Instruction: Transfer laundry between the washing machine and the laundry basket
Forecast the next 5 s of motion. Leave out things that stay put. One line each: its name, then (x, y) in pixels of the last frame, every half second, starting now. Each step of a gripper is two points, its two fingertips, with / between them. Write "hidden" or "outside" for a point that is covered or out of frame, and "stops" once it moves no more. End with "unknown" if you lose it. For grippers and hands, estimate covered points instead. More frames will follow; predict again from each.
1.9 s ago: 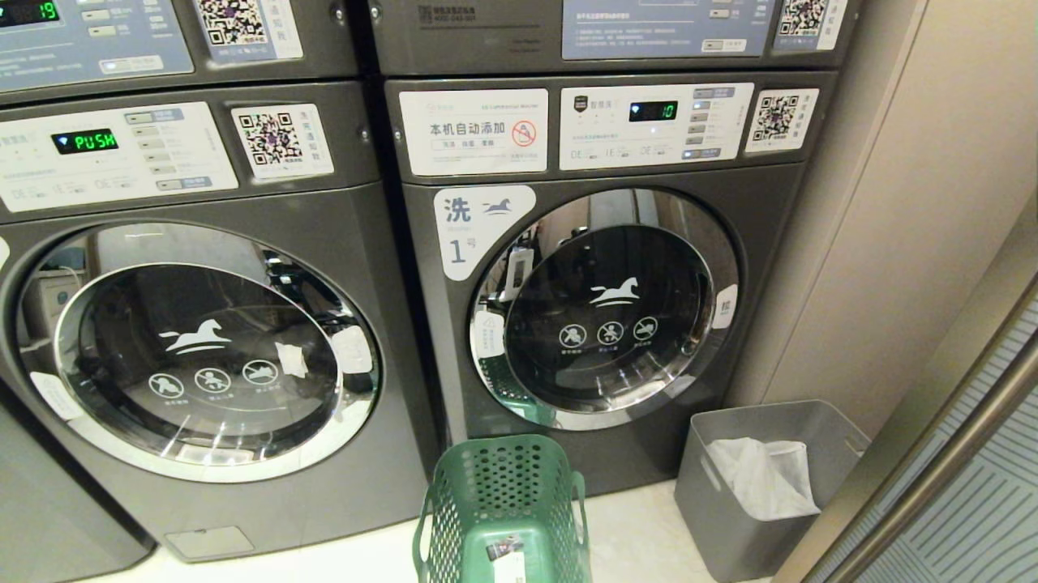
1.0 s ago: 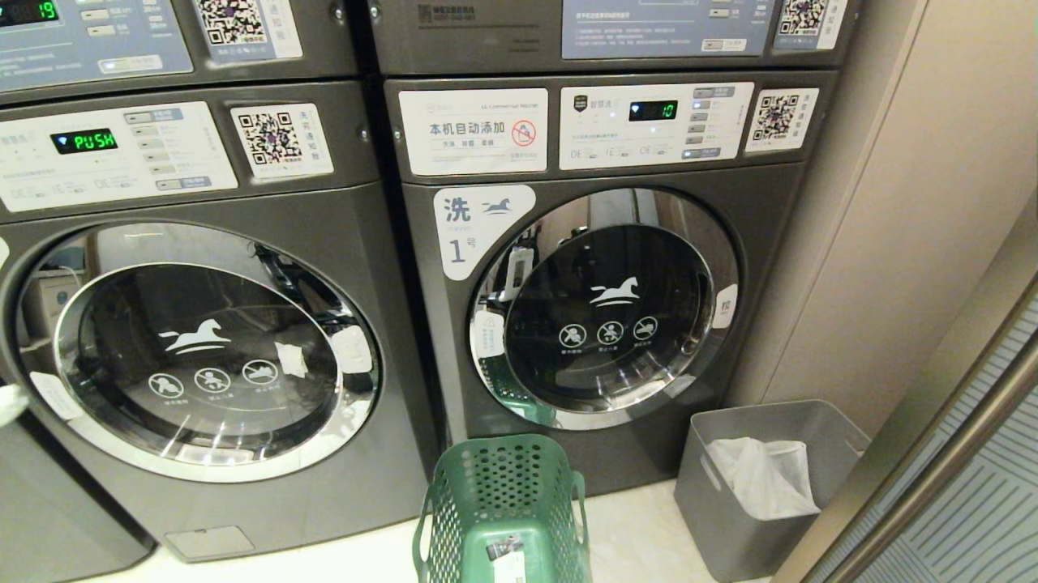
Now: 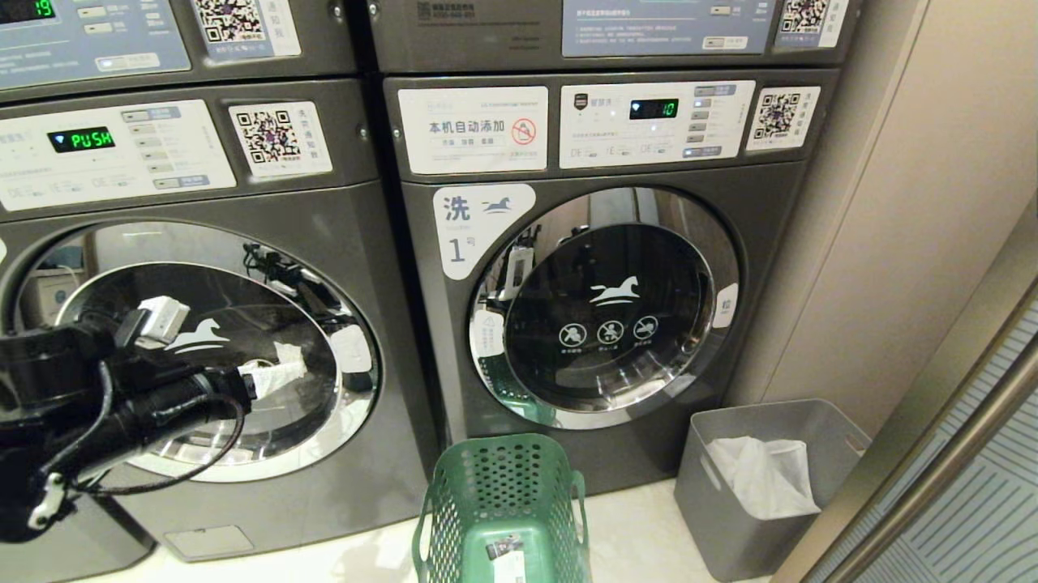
left gripper: (302, 363)/(305, 371) (319, 363)/(322, 370) (343, 360)/(347, 367) (362, 357)/(367, 363) (335, 344)/(367, 354) (331, 343)/(367, 354) (331, 343)/(367, 355) (334, 342)/(369, 353) (341, 338)/(371, 351) stops

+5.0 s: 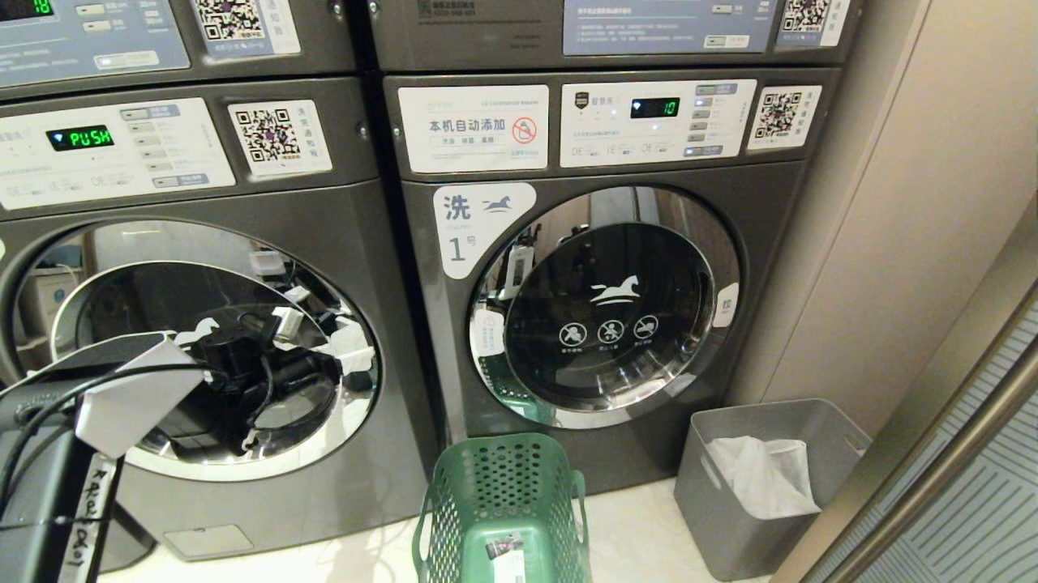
left gripper: (344, 338)/(375, 351) (338, 338)/(372, 353) (339, 339)/(373, 354) (341, 340)/(375, 355) (344, 340)/(378, 355) (344, 340)/(378, 355) (341, 340)/(375, 356) (339, 346)/(374, 364) (339, 352)/(375, 371) (335, 354)/(369, 374) (323, 358)/(350, 379)

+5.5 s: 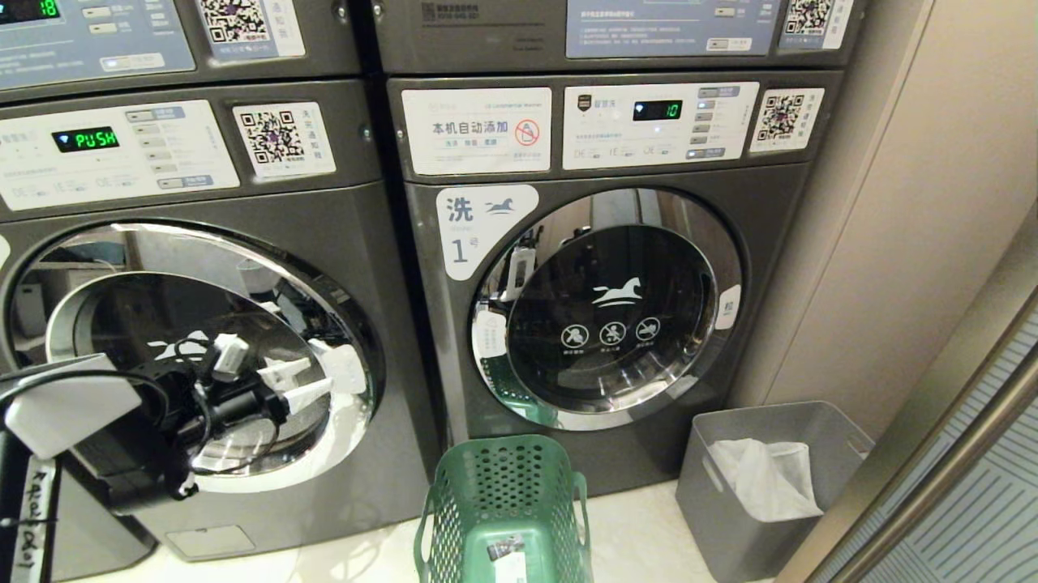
round glass washing machine door: (190, 358) (180, 366) (150, 404) (104, 466) (53, 492) (14, 508) (2, 517) (0, 522) (0, 518) stops
left gripper: (310, 363)/(331, 384) (256, 352)/(286, 370) (188, 325)/(225, 347) outside outside outside outside outside outside outside (131, 557)/(138, 567)

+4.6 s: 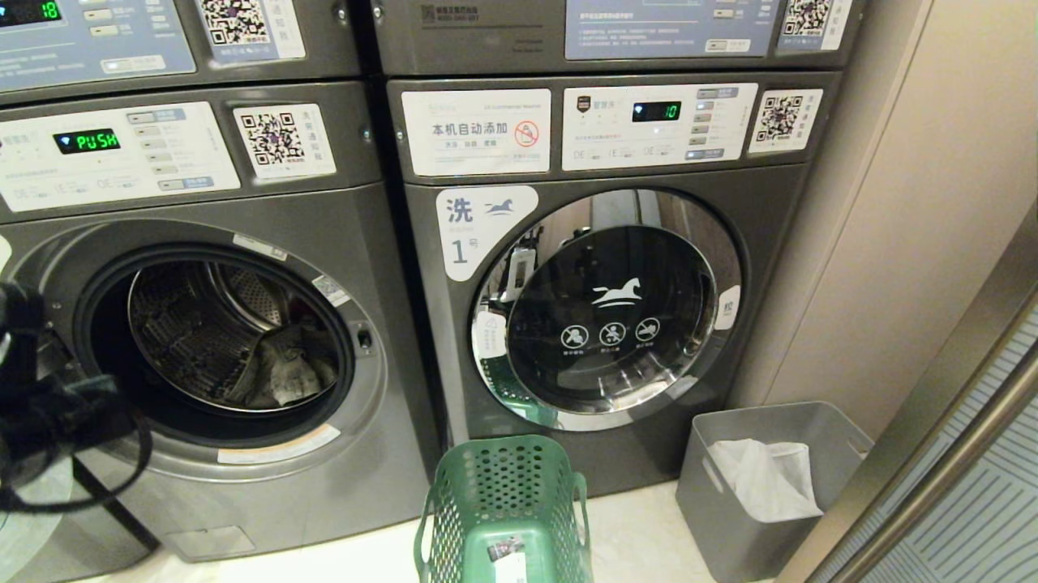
round glass washing machine door: (0, 512) (0, 512) (0, 512) (0, 512) (0, 512) (4, 502) (27, 452) (49, 402) (74, 361) (104, 345) (122, 345)

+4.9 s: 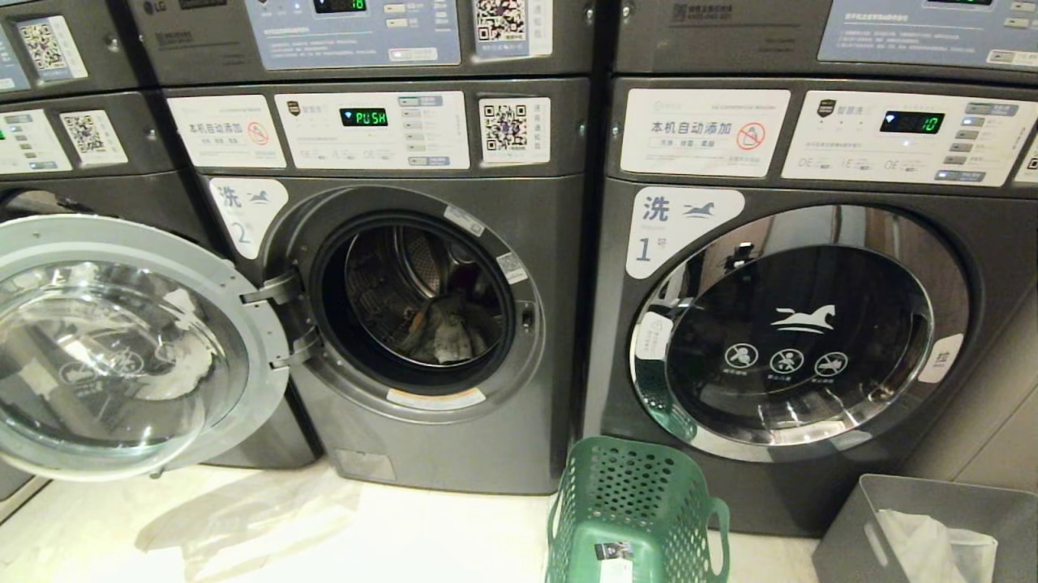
round glass washing machine door: (117, 345) (159, 346) (199, 347) (238, 347) (249, 347) (260, 348) (237, 376) (205, 426) (181, 453) (167, 444) (139, 441)

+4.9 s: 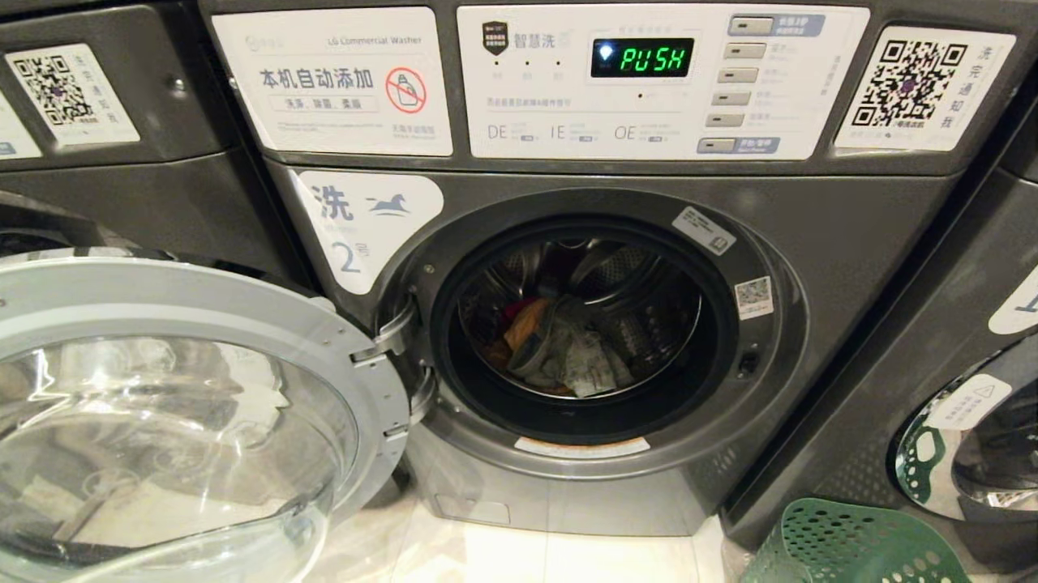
round glass washing machine door: (149, 441) (112, 444) (79, 449) (63, 454) stops
right gripper: outside outside outside outside outside outside (873, 521)/(879, 508) (798, 503)/(803, 490) (711, 482)/(716, 470) (633, 449)/(639, 439) (589, 372)/(596, 365)

